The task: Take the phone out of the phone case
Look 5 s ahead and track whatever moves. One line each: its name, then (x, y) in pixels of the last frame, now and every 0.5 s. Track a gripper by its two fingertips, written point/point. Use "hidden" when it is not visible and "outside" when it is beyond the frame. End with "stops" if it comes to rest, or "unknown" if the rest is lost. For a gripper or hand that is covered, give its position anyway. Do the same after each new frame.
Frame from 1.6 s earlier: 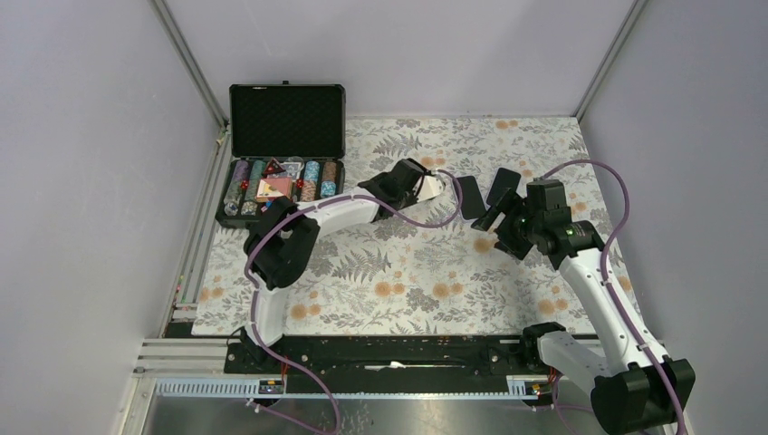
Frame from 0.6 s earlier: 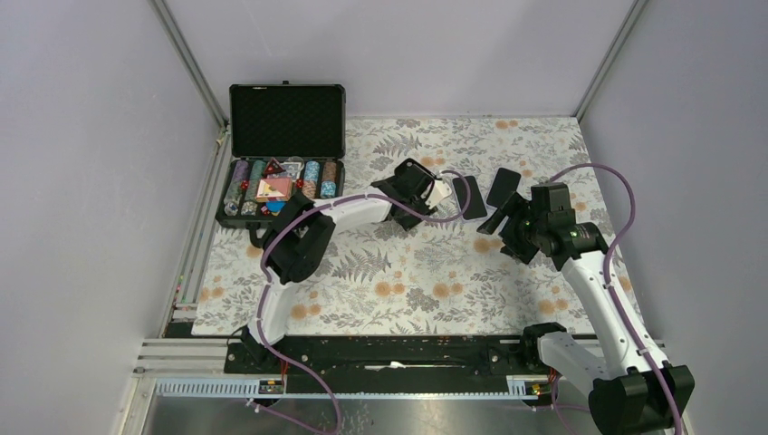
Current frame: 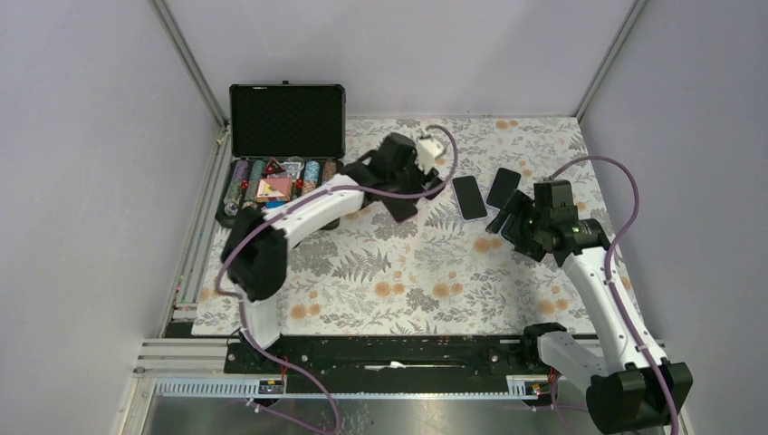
robot's left gripper: (413, 180)/(425, 192) (370, 146)/(401, 165) (352, 186)/(383, 196) (351, 189)/(381, 200) (351, 194)/(381, 205) (346, 194)/(377, 205) (341, 192)/(373, 203) stops
robot's right gripper: (488, 228)/(515, 247) (481, 215)/(512, 229) (467, 201)/(497, 210) (463, 206)/(492, 211) (459, 204)/(489, 210) (456, 201)/(485, 210) (472, 188)/(478, 192) (486, 175)/(493, 181) (486, 188)/(490, 191) (483, 183)/(486, 186) (474, 181)/(481, 189)

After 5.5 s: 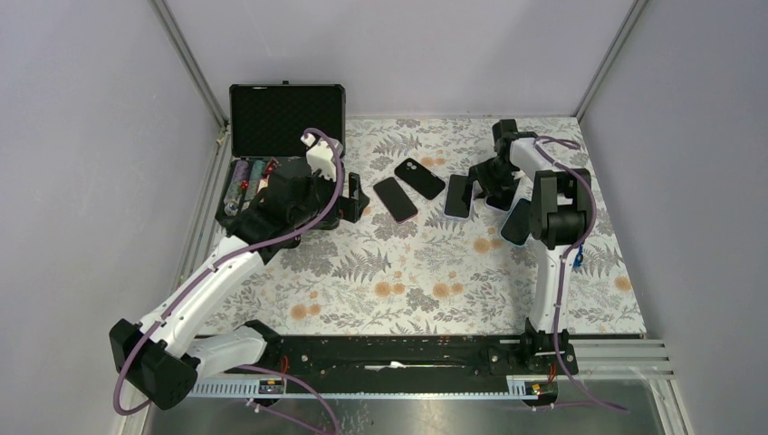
robot's right gripper: (468, 185)/(476, 199) (458, 185)/(482, 204) (441, 206)/(469, 217) (442, 203)/(472, 208) (443, 205)/(473, 210) (447, 202)/(478, 206) (445, 203)/(475, 207) (445, 203)/(475, 207) (446, 203)/(477, 206) (444, 205)/(473, 210) (446, 208)/(471, 213)

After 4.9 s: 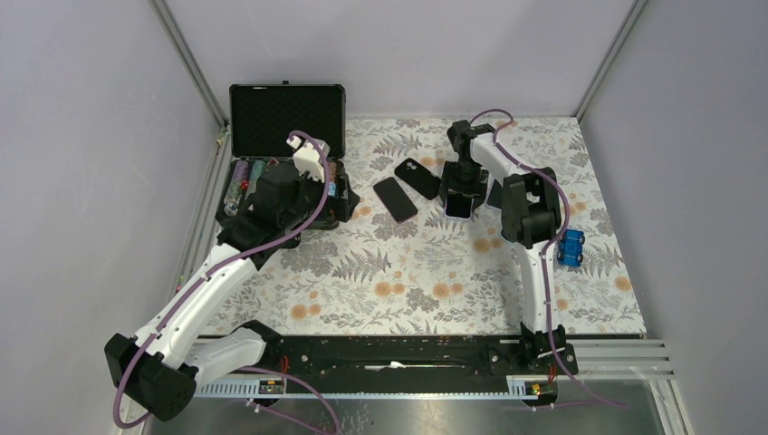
black-screened smartphone: (460, 197) (444, 232) (434, 252) (432, 254) (431, 254) (430, 254) (420, 225) (407, 190) (395, 157) (388, 141) (387, 141)
lilac phone case: (460, 197) (444, 232) (433, 252) (431, 254) (430, 254) (429, 254) (419, 225) (407, 190) (395, 157) (388, 141) (387, 141)
robot's left gripper: (325, 187)/(358, 197) (333, 197)/(365, 202) (376, 235)/(398, 226) (408, 237)/(425, 226) (424, 240)/(437, 232) (432, 242)/(435, 239) (425, 234)/(426, 233) (403, 167)/(404, 166) (388, 134)/(388, 132) (384, 125)/(384, 123) (381, 125)/(380, 123)
robot's right gripper: (446, 207)/(471, 211) (432, 229)/(455, 240) (422, 258)/(441, 273) (422, 259)/(439, 273) (421, 256)/(438, 271) (421, 256)/(438, 271) (420, 246)/(441, 261) (426, 201)/(435, 211) (421, 166)/(421, 175) (414, 161)/(416, 168) (413, 161)/(414, 169)

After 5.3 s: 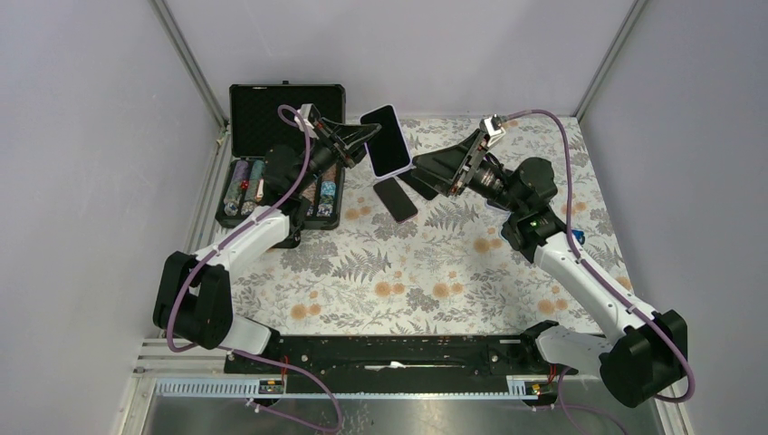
black-screened smartphone: (386, 141) (384, 146) (382, 151) (379, 157) (375, 153) (372, 149) stops
lilac phone case: (386, 142) (384, 147) (382, 153) (379, 158) (376, 154) stops
robot's left gripper: (381, 127)/(380, 125) (382, 128)/(381, 126) (376, 139)/(375, 137) (372, 145)/(371, 143) (372, 146)/(371, 144) (366, 137)/(364, 135) stops
robot's right gripper: (413, 158)/(413, 169) (407, 157)/(406, 165) (403, 159)/(401, 164) (400, 168)/(399, 170) (400, 169)/(399, 172) (397, 178)/(398, 185) (398, 163)/(396, 169) (393, 160)/(392, 164) (391, 160)/(390, 163) (389, 159)/(388, 161) (393, 165)/(391, 165)

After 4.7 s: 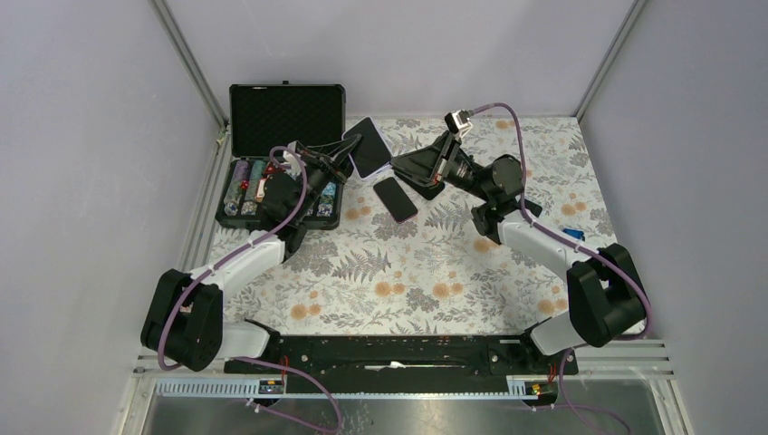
black-screened smartphone: (367, 147) (373, 148) (374, 148) (372, 140) (369, 130) (376, 140) (377, 154) (379, 169) (380, 180) (387, 186) (391, 167)
lilac phone case: (368, 149) (374, 150) (374, 149) (373, 141) (370, 131) (376, 141) (377, 155) (379, 171) (380, 181) (387, 186) (391, 168)
robot's left gripper: (363, 138)/(362, 136) (369, 135)/(368, 133) (368, 138)/(367, 136) (366, 130)/(364, 127) (364, 116)/(362, 113) (372, 122)/(371, 120) (378, 136)/(377, 134) (381, 148)/(381, 146) (382, 154)/(382, 149) (388, 169)/(388, 168) (385, 142)/(386, 141)
robot's right gripper: (390, 161)/(388, 162) (394, 167)/(392, 168) (394, 178)/(394, 177) (391, 182)/(392, 183) (391, 179)/(397, 187) (390, 177)/(394, 175) (389, 146)/(398, 146) (394, 143)/(395, 145) (392, 152)/(392, 152) (396, 158)/(396, 159) (389, 159)/(394, 165)

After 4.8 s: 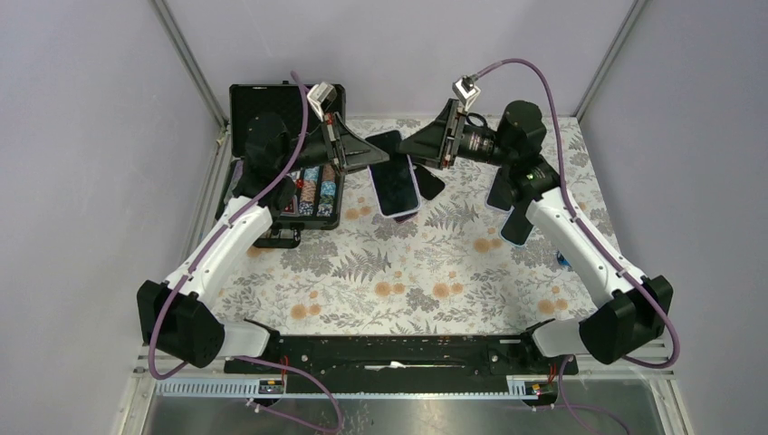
black-screened smartphone: (392, 173) (388, 153) (383, 134) (379, 120) (375, 119) (373, 119) (373, 144) stops
lilac phone case: (392, 174) (388, 155) (383, 135) (379, 121) (375, 120) (373, 120) (373, 146) stops
robot's left gripper: (389, 155)/(389, 154) (376, 119)/(376, 117) (370, 113)/(369, 110) (365, 111)/(364, 109) (363, 110)/(362, 107) (362, 110)/(361, 107) (363, 137)/(362, 135) (361, 143)/(360, 141) stops
robot's right gripper: (395, 147)/(398, 154) (398, 158)/(401, 162) (394, 153)/(395, 155) (389, 162)/(391, 164) (388, 154)/(388, 154) (385, 149)/(385, 150) (383, 165)/(384, 165) (384, 175)/(385, 175) (383, 169)/(384, 172) (394, 170)/(396, 177) (402, 163)/(403, 170)

